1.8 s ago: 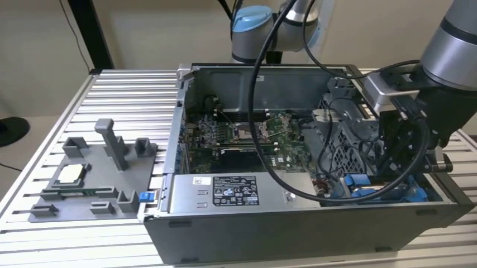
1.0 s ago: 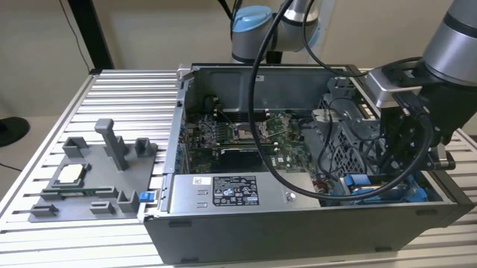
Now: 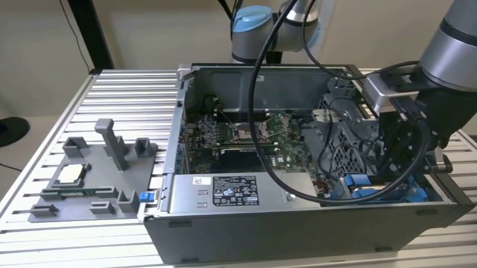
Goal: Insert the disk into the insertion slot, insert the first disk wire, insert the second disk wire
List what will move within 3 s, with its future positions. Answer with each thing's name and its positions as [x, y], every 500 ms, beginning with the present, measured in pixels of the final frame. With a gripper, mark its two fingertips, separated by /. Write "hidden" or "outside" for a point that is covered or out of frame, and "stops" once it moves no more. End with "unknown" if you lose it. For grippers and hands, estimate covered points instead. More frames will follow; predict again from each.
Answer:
gripper: [385, 169]/[385, 169] [384, 170]/[384, 170] [383, 171]/[383, 171] [381, 174]/[381, 174] [381, 174]/[381, 174] [374, 146]/[401, 189] [381, 136]/[410, 180]

